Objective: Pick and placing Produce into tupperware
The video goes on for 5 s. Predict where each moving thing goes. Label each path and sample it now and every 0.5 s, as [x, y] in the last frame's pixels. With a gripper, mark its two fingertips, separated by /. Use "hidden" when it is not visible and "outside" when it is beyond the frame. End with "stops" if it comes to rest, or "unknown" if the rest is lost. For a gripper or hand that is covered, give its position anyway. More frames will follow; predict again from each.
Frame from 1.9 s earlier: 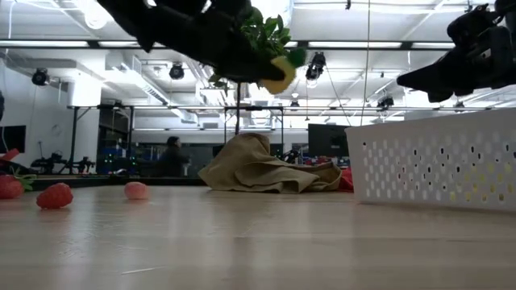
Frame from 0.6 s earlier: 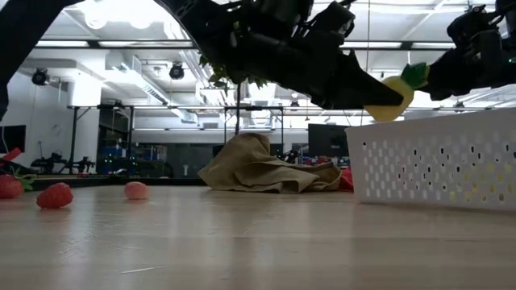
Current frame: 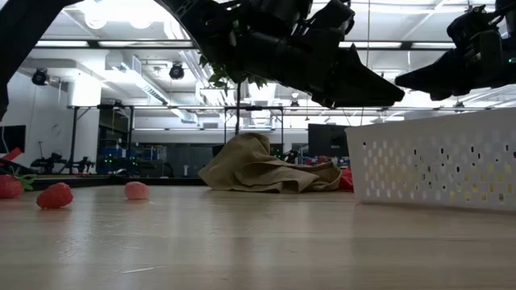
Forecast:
yellow toy pineapple: [397, 165] [416, 171] [427, 175] stops
pink toy berry: [136, 191] [136, 191] [136, 191] [136, 191] [138, 190] [143, 188] [147, 187] [209, 137] [302, 73] [359, 81] hidden
robot's left gripper: [391, 81]/[400, 74] [371, 73]/[375, 64] [250, 96]/[249, 89] [165, 160]/[161, 158] [153, 189]/[148, 192] [152, 195]/[147, 199] [151, 194]/[150, 194] [241, 121]/[241, 120] [309, 55]/[309, 53] [373, 63]/[374, 61] [378, 75]/[380, 73]

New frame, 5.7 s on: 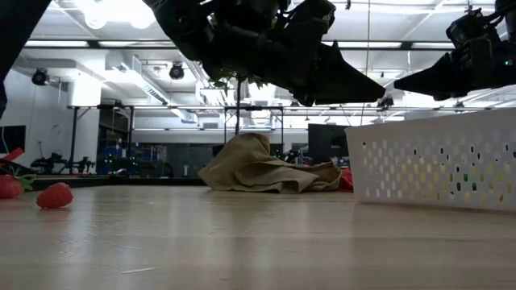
red toy raspberry: [55, 197] [55, 197] [55, 197] [55, 197] [55, 197] [55, 197] [92, 189] [254, 99] [346, 77] [385, 106] [389, 165]
robot's left gripper: [375, 78]/[381, 73] [269, 101]/[267, 94] [147, 100]/[141, 88] [69, 157]/[56, 151] [59, 199]/[45, 203] [69, 203]/[55, 207] [82, 199]/[76, 201] [262, 94]/[262, 90] [348, 64]/[349, 60] [388, 91]/[390, 89] [386, 92]/[391, 88]

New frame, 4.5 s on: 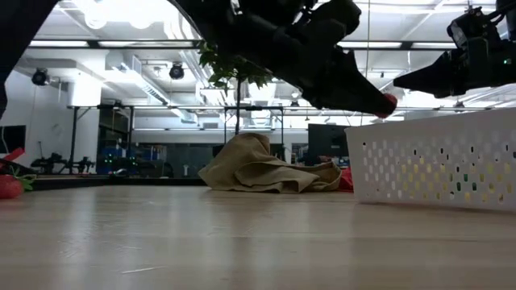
red toy raspberry: [385, 106] [389, 165] [396, 187] stops
red toy strawberry with green leaves: [10, 186] [10, 186] [10, 186] [10, 186] [10, 186] [10, 186] [10, 186] [9, 186] [31, 184] [144, 159] [262, 65]
robot's left gripper: [388, 91]/[390, 89] [386, 92]/[391, 88] [302, 108]/[306, 108] [151, 118]/[160, 117] [38, 152]/[59, 157] [2, 163]/[25, 174] outside/[20, 193] outside/[20, 203] [11, 194]/[20, 200] [158, 165]/[164, 162] [264, 56]/[267, 46]

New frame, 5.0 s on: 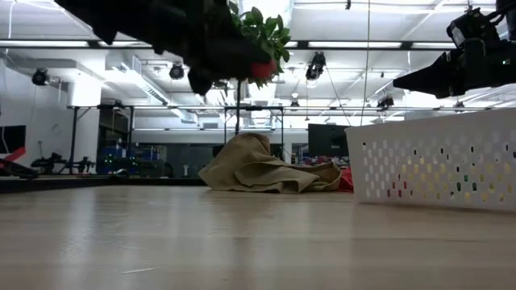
red toy strawberry with green leaves: [262, 65] [335, 77] [367, 106] [373, 145] [376, 161] [380, 177] [381, 184] stops
robot's left gripper: [264, 56]/[267, 46] [332, 72]/[337, 62] [375, 78]/[382, 68] [368, 85]/[378, 73] [341, 96]/[350, 84] [182, 98]/[186, 93] [13, 65]/[10, 54] outside outside outside outside

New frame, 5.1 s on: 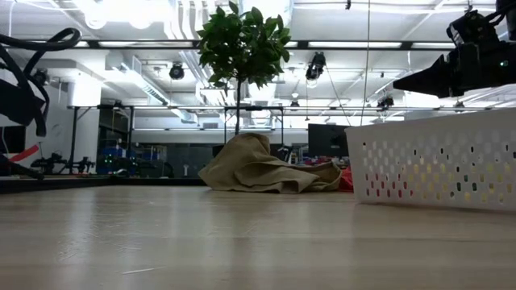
yellow toy pineapple: [427, 175] [427, 175] [427, 175] [427, 175] [427, 175] [427, 175] [437, 176] [443, 177] stops
red toy raspberry: [397, 189] [397, 189] [397, 189] [397, 189] [397, 189] [397, 189] [406, 190] [412, 191] stops
orange toy carrot: hidden hidden hidden hidden [313, 85] [370, 84] [400, 138] [407, 174] [410, 177] stops
robot's left gripper: outside outside outside [137, 162]/[135, 158] [295, 88]/[299, 80] [381, 79]/[388, 72] [392, 89]/[401, 79] [359, 95]/[366, 81] [194, 11]/outside outside outside

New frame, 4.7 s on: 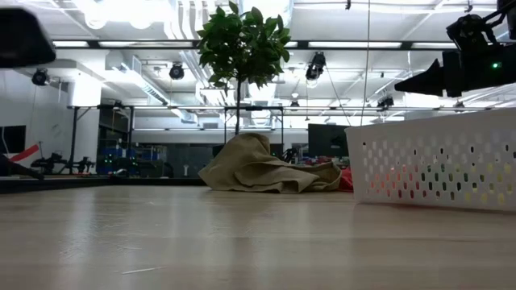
pink toy berry: hidden hidden hidden hidden [121, 156] [326, 85] [371, 92] [397, 106] hidden hidden hidden
robot's left gripper: outside outside outside outside [140, 161]/[134, 162] [331, 71]/[332, 70] [381, 66]/[383, 65] [400, 89]/[404, 89] [380, 88]/[387, 86] [191, 28]/[180, 11] outside

